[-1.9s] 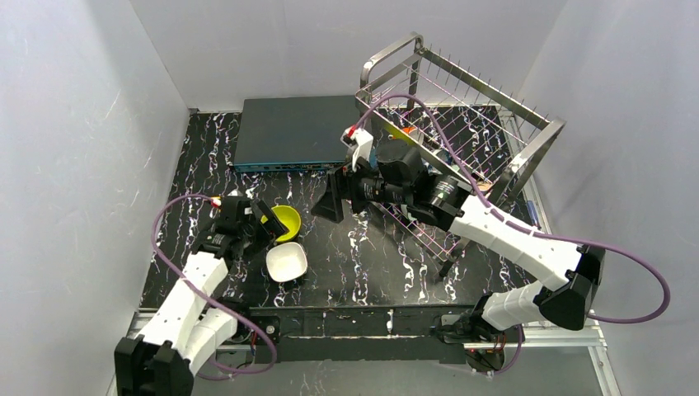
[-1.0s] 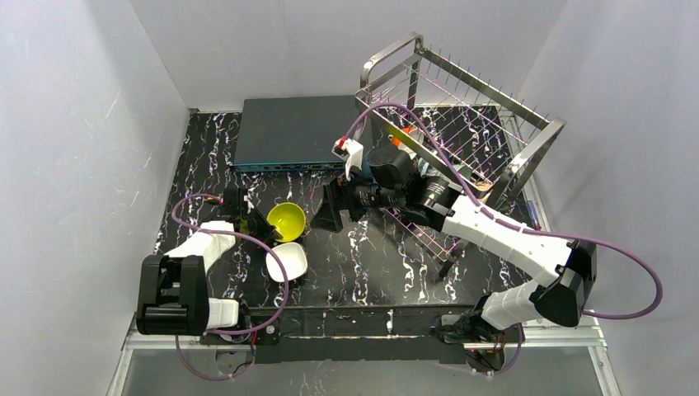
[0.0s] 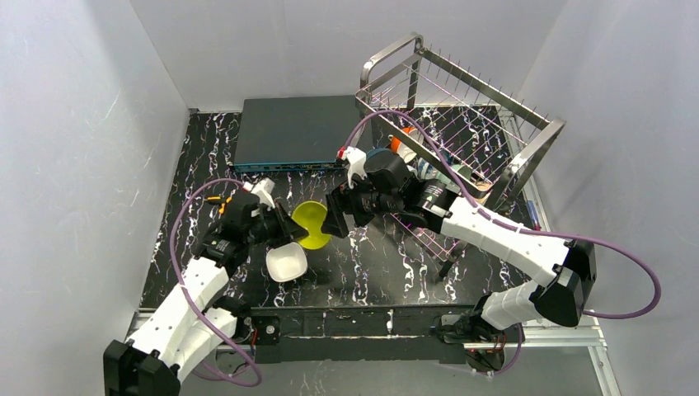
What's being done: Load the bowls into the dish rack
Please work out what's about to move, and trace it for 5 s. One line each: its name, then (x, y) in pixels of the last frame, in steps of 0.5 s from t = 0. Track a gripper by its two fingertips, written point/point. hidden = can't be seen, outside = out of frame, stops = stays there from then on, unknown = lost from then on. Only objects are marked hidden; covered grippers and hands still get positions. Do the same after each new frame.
round yellow-green bowl: (311, 225) (335, 235) (345, 234) (349, 236) (350, 229) (350, 211) (352, 195) (353, 196) (354, 197) (352, 205) (363, 212)
robot's left gripper: (305, 232)/(307, 231) (326, 239)/(327, 239) (326, 234)/(334, 234) (316, 238)/(341, 237) (327, 229)/(346, 230) (337, 219)/(347, 227) (346, 210)/(352, 217) (347, 207)/(351, 210) (346, 207)/(351, 210) (344, 217)/(350, 218) (351, 227)/(360, 229)
robot's right gripper: (322, 228)/(344, 211) (339, 230)/(360, 215) (354, 224)/(357, 222) (358, 224)/(361, 222) (359, 222)/(361, 220) (353, 193)/(355, 191) (352, 187)/(354, 185) (353, 187)/(355, 186) (350, 190)/(360, 181) (350, 189)/(366, 174) (358, 180)/(374, 161)

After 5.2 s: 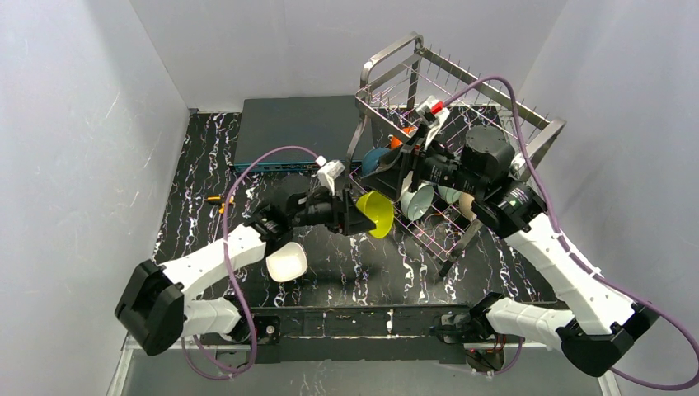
round yellow-green bowl: (375, 214) (411, 220) (424, 219) (432, 213) (439, 215) stops
robot's left gripper: (365, 221)/(375, 225) (399, 223)/(409, 233) (410, 223)/(421, 237) (420, 213)/(431, 228) (424, 212)/(434, 229) (432, 213)/(441, 230) (424, 210)/(435, 227) (426, 214)/(436, 231) (427, 217)/(437, 235) (422, 212)/(438, 242) (410, 207)/(429, 237)

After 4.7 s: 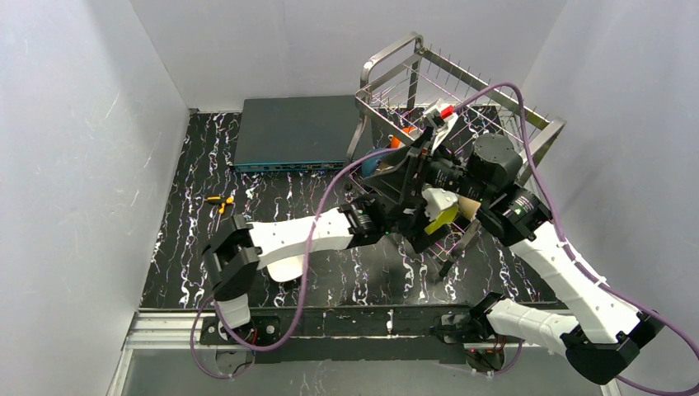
square bowl, white inside and lime outside: (286, 261) (286, 261) (286, 261) (286, 261) (286, 261) (286, 261) (286, 261) (293, 258) (304, 253) (308, 252) (318, 234)
robot's left gripper: (418, 206)/(436, 237) (394, 213)/(416, 241) (353, 222)/(383, 239) (308, 237)/(339, 239) (275, 252)/(294, 243) (260, 275)/(279, 263) (271, 276)/(286, 266) (281, 271)/(291, 266) (291, 265)/(294, 264) (294, 261)/(295, 260) (303, 238)/(304, 237)
robot's right gripper: (366, 176)/(383, 157) (362, 182)/(376, 162) (364, 176)/(381, 159) (364, 179)/(380, 161) (363, 182)/(379, 166) (363, 181)/(379, 166) (361, 184)/(378, 169) (358, 185)/(375, 171) (357, 186)/(374, 173) stops

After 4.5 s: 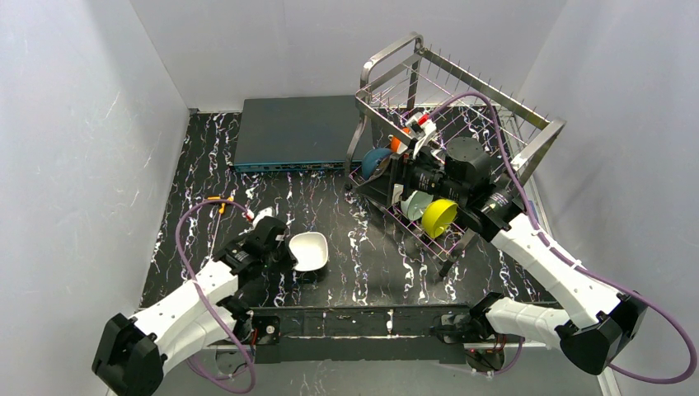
square bowl, white inside and lime outside: (308, 252) (319, 233) (330, 214) (339, 202) (347, 204) (353, 206) stops
robot's left gripper: (294, 260)/(295, 260) (304, 235)/(305, 235) (312, 210)/(313, 210) (328, 207)/(330, 206) (333, 207)/(336, 206) (321, 209)/(346, 208) (325, 208)/(348, 204) (332, 210)/(347, 204) (334, 210)/(343, 210) (347, 214)/(352, 215) (348, 214)/(352, 215)
robot's right gripper: (357, 187)/(374, 173) (356, 190)/(373, 178) (350, 198)/(368, 189) (346, 203)/(364, 196) (354, 199)/(358, 198) (354, 203)/(357, 202) (356, 203)/(359, 201) (356, 201)/(359, 200) (352, 200)/(354, 198) stops

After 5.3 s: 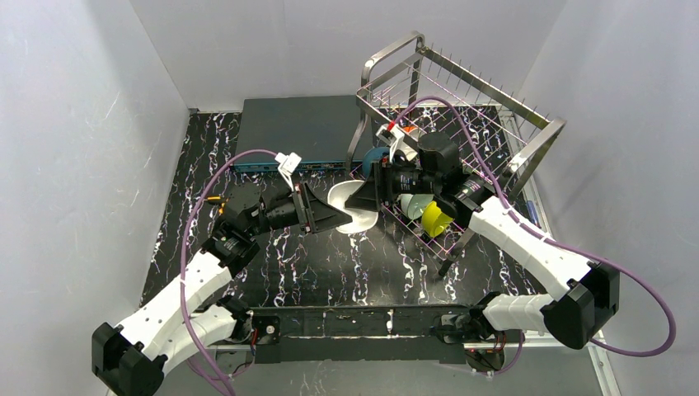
square bowl, white inside and lime outside: (353, 206) (351, 206) (356, 202) (358, 205) (358, 206) (359, 207) (359, 211) (357, 211) (355, 206) (352, 172) (355, 125)
robot's left gripper: (348, 216)/(351, 217) (346, 215)/(350, 217) (344, 215)/(352, 217) (346, 217)/(352, 218) (348, 212)/(355, 213) (350, 211)/(355, 211) (349, 216)/(354, 216) (348, 216)/(352, 216) (345, 211)/(351, 212) (341, 174)/(350, 181) (342, 122)/(356, 137)
robot's right gripper: (345, 201)/(356, 193) (350, 197)/(354, 193) (356, 193)/(356, 193) (358, 196)/(358, 196) (357, 196)/(358, 196) (360, 197)/(360, 196) (355, 198)/(365, 191) (355, 194)/(373, 180) (379, 176)/(401, 157) (390, 187)/(413, 164) (387, 217)/(403, 187)

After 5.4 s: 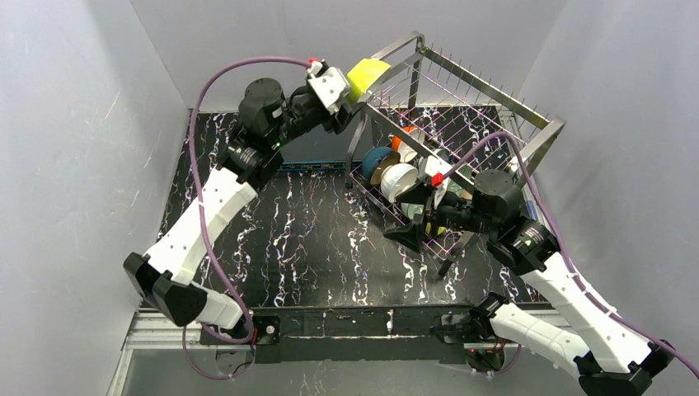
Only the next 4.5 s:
square bowl, white inside and lime outside: (368, 80) (384, 71) (382, 74) (386, 88) (386, 94) stops
robot's left gripper: (352, 80)/(365, 99) (367, 66)/(376, 87) (368, 67)/(372, 90) (373, 79)/(372, 100) (377, 87)/(374, 107) (381, 83)/(374, 116) (376, 86)/(371, 122) (364, 69)/(370, 109) (334, 76)/(351, 115) (292, 112)/(323, 144)

